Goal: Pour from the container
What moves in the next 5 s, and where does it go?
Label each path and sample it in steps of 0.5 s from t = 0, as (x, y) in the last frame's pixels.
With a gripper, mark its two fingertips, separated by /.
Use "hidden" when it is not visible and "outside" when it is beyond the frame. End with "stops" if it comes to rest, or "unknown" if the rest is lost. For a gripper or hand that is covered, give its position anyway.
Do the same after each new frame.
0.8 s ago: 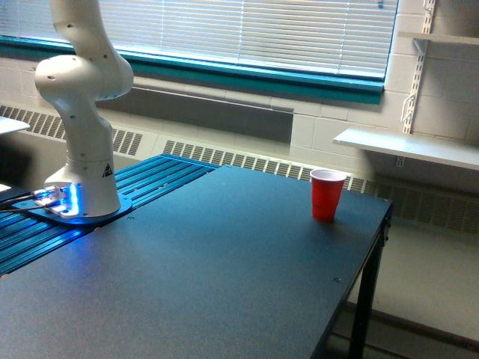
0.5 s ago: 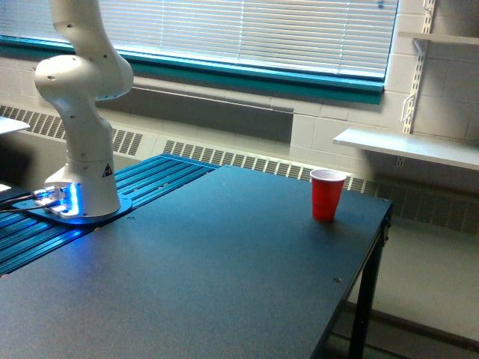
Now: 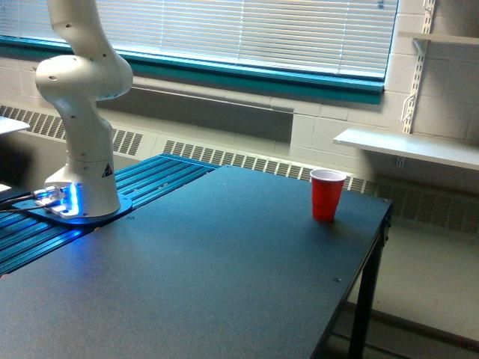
clear plastic cup: hidden (338, 1) (338, 16) (336, 34) (329, 62) (321, 84) (311, 102) (305, 116) (305, 124) (303, 129) (301, 133)
brown beans: hidden (336, 2) (331, 24) (325, 47) (317, 72) (309, 93) (300, 110) (295, 123) (294, 131) (293, 135) (292, 139)
gripper: outside outside (341, 14)/(340, 14) (332, 42)/(331, 42) (324, 69)/(323, 69) (317, 90)/(316, 90) (306, 108)/(305, 108) (301, 121)/(300, 120) (300, 130)/(299, 129) (298, 134)/(297, 133) (296, 137)/(295, 136)

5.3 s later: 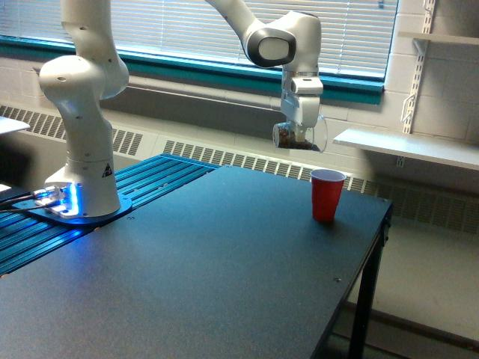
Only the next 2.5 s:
brown beans: (293, 141) (299, 146) (300, 148) (302, 150) (306, 151) (310, 152)

